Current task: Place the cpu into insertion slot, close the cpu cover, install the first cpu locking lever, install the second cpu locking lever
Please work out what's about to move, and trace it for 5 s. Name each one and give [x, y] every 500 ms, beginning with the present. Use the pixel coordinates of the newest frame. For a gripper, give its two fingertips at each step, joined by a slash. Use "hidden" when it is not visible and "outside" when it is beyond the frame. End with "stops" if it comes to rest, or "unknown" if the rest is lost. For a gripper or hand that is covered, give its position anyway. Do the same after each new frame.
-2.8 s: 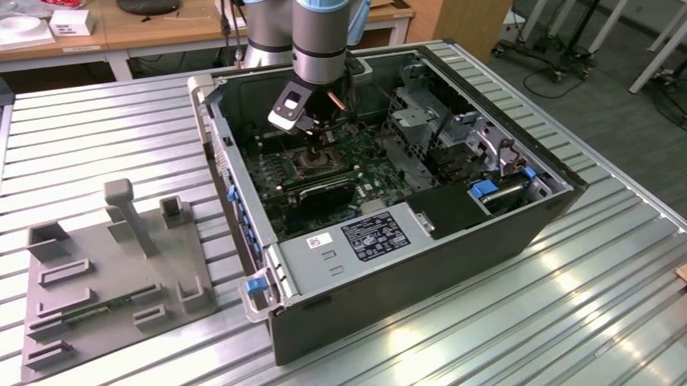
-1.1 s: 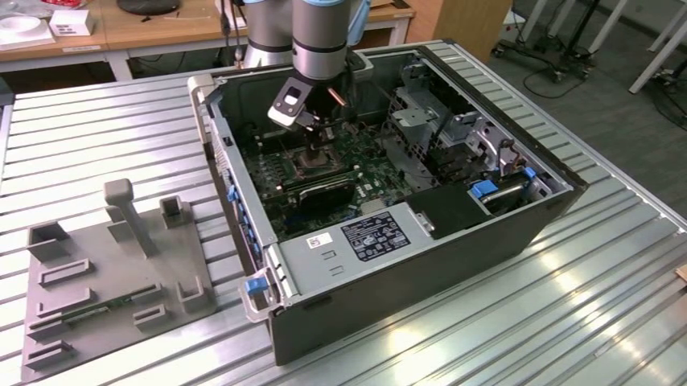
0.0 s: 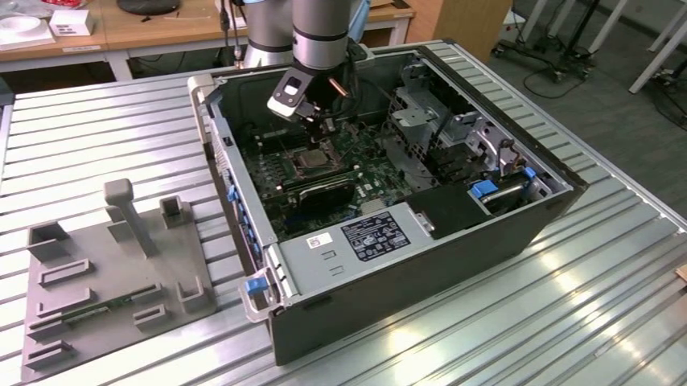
gripper: [316, 151]/[316, 151] [316, 151]/[316, 151] [316, 150]/[316, 150] [316, 148]/[316, 148] [316, 144]/[316, 144] [316, 141]/[316, 141] stops

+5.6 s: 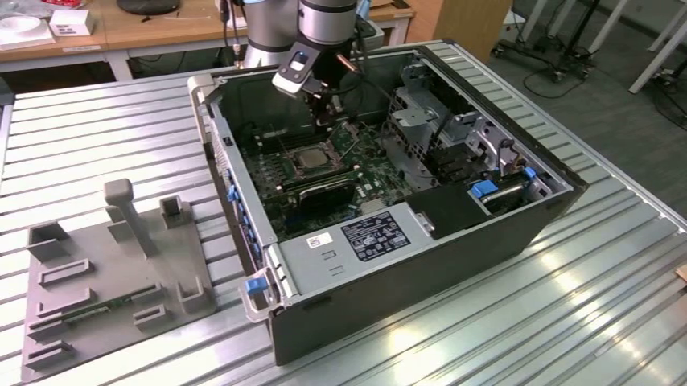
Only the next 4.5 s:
gripper: [321, 136]/[321, 135] [325, 134]/[325, 134] [330, 133]/[330, 133] [335, 132]/[335, 132] [339, 131]/[339, 131] [339, 131]/[339, 131] [340, 129]/[339, 129] [340, 129]/[339, 129] [341, 129]/[341, 129] [346, 128]/[345, 128]

